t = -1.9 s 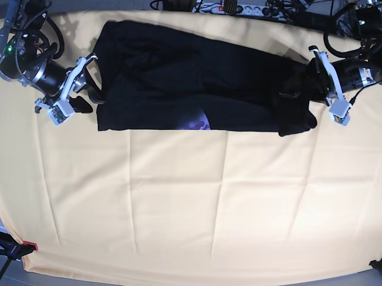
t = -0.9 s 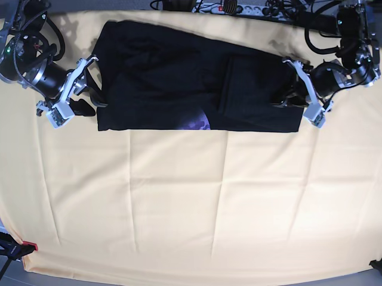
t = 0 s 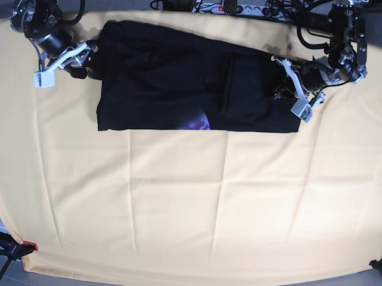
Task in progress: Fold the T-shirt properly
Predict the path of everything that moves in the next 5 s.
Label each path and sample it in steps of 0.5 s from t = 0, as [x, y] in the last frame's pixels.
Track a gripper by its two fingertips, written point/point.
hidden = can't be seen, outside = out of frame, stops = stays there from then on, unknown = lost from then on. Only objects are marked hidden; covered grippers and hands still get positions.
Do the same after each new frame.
black T-shirt with colorful print: [189, 84] [189, 84] [189, 84] [189, 84] [189, 84] [189, 84] [189, 84] [169, 85] [147, 96] [175, 97] [190, 97]
robot's left gripper: [264, 97]/[263, 96] [263, 97]/[263, 96] [263, 96]/[263, 96] [263, 96]/[263, 96] [263, 96]/[263, 96] [263, 96]/[263, 96] [261, 103]/[260, 102] [303, 135]/[301, 134] [303, 124]/[301, 123] stops
robot's right gripper: [104, 79]/[87, 79] [119, 71]/[104, 71] [115, 71]/[102, 74] [108, 74]/[94, 78] [108, 78]/[98, 77] [140, 74]/[130, 79] [136, 82]/[135, 82] [94, 94]/[93, 94] [86, 115]/[84, 117] [178, 105]/[175, 107] [213, 100]/[211, 102]

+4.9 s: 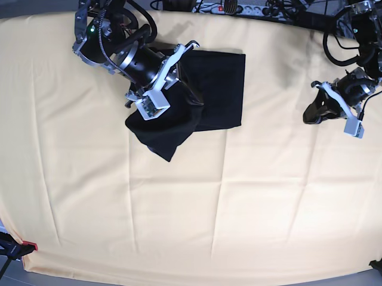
black T-shirt with colorful print: [189, 97] [196, 97] [203, 97] [206, 96] [205, 96] [205, 95] [205, 95] [205, 98] [207, 106] [202, 125] [199, 137]
robot's left gripper: [303, 123]/[301, 123] [303, 124]/[301, 123] [303, 124]/[301, 123] [297, 121]/[296, 121] [289, 119]/[289, 119] [233, 75]/[233, 75] [203, 36]/[203, 36] [212, 48]/[212, 48] [217, 76]/[217, 75] [232, 121]/[232, 120] [235, 165]/[235, 165]
robot's right gripper: [206, 102]/[203, 104] [247, 87]/[231, 106] [258, 88]/[242, 121] [219, 93]/[218, 94] [207, 77]/[207, 78] [208, 128]/[207, 129] [179, 159]/[179, 160] [172, 148]/[172, 149] [173, 133]/[172, 134] [163, 113]/[162, 114] [172, 77]/[171, 77]

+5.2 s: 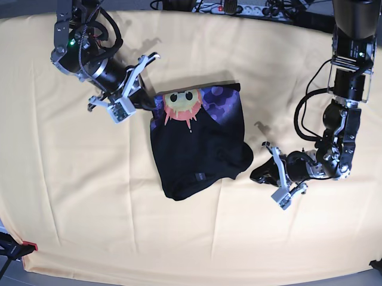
black T-shirt with colorful print: [199, 138] [198, 138] [197, 134] [196, 130] stops
robot's left gripper: [248, 177]/[248, 177] [242, 160]/[242, 160] [225, 157]/[225, 156] [250, 192]/[250, 192] [212, 162]/[212, 161] [237, 157]/[236, 157] [258, 141]/[258, 141] [253, 105]/[253, 104] [272, 64]/[271, 63] outside outside
robot's right gripper: [156, 108]/[155, 109] [153, 112]/[152, 113] [166, 93]/[165, 94] [165, 107]/[164, 108] [176, 92]/[175, 92] [166, 74]/[166, 75] [161, 92]/[160, 93] [136, 107]/[135, 108] [66, 54]/[66, 54] outside outside

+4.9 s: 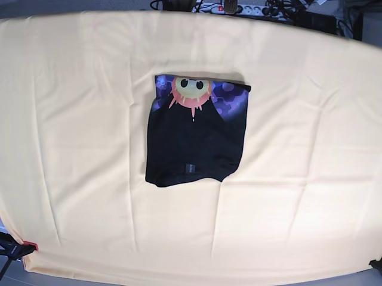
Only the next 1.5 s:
robot's left gripper: outside outside [255, 4]/[255, 4] outside
robot's right gripper: outside outside outside [149, 2]/[148, 2]

